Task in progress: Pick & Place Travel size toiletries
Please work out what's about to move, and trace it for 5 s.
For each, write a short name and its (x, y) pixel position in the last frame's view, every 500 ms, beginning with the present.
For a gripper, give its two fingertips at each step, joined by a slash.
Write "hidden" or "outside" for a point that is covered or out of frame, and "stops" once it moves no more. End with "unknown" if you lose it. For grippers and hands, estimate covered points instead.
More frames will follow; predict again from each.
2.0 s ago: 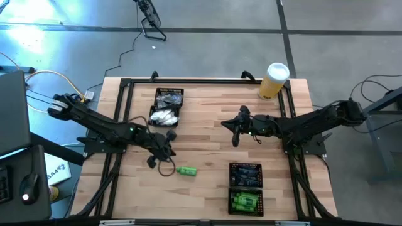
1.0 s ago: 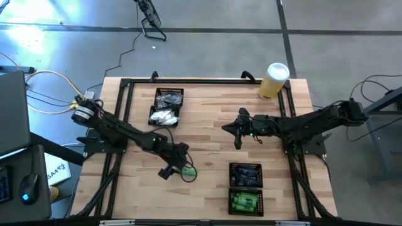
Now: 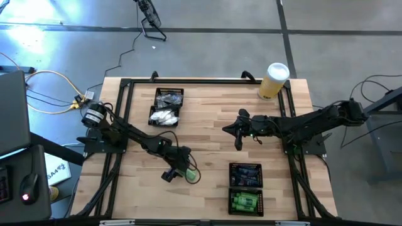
small green bottle: (186, 173) (187, 173) (187, 173) (187, 165) (189, 148) (197, 130) (199, 127) stops
robot's left gripper: (188, 168)/(182, 177) (187, 168)/(182, 174) (187, 168)/(182, 174) (186, 163)/(182, 169) (190, 145)/(186, 152) (198, 126)/(196, 134) (200, 123)/(198, 132) stops
robot's right gripper: (222, 129)/(222, 129) (222, 129)/(222, 129) (221, 136)/(221, 136) (224, 139)/(224, 139) (228, 144)/(228, 144) (226, 136)/(226, 136) (220, 130)/(220, 123) (207, 133)/(209, 119) (197, 131)/(200, 117) (196, 132)/(198, 119) (197, 129)/(198, 120)

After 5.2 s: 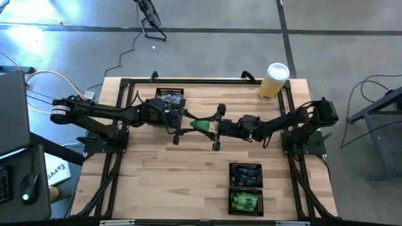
small green bottle: (200, 125) (200, 125) (206, 130) (225, 152) (245, 179) (252, 189) (250, 193) (248, 195) stops
robot's left gripper: (202, 121)/(200, 129) (202, 117)/(200, 129) (190, 114)/(188, 127) (187, 114)/(185, 127) (187, 115)/(185, 127) (187, 113)/(185, 126) (187, 113)/(185, 126) (187, 113)/(185, 126) (187, 112)/(185, 124) (186, 116)/(185, 122) (186, 116)/(185, 119)
robot's right gripper: (197, 129)/(198, 121) (197, 129)/(198, 121) (199, 129)/(201, 121) (221, 157)/(221, 149) (243, 187)/(243, 180) (249, 198)/(250, 192) (251, 198)/(253, 192) (250, 199)/(252, 191) (242, 185)/(242, 181) (225, 159)/(225, 158) (215, 122)/(215, 122)

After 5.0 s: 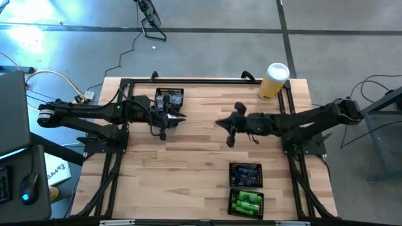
robot's left gripper: (186, 116)/(185, 119) (187, 116)/(187, 116) (190, 112)/(190, 113) (174, 115)/(174, 115) (158, 116)/(158, 116) (149, 116)/(149, 116) (156, 124)/(156, 124) (160, 127)/(160, 127) stops
robot's right gripper: (215, 124)/(215, 123) (212, 114)/(212, 114) (213, 109)/(213, 109) (213, 109)/(213, 109) (213, 109)/(213, 109) (213, 109)/(213, 109) (213, 109)/(213, 108) (214, 108)/(214, 108) (228, 112)/(228, 112) (241, 118)/(241, 118) (253, 117)/(253, 117)

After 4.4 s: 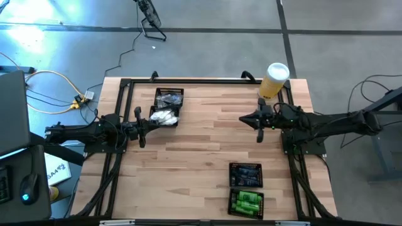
robot's right gripper: (238, 118)/(238, 118) (251, 118)/(251, 118) (260, 118)/(260, 118) (266, 120)/(266, 119) (258, 123)/(258, 123) (252, 127)/(252, 127) stops

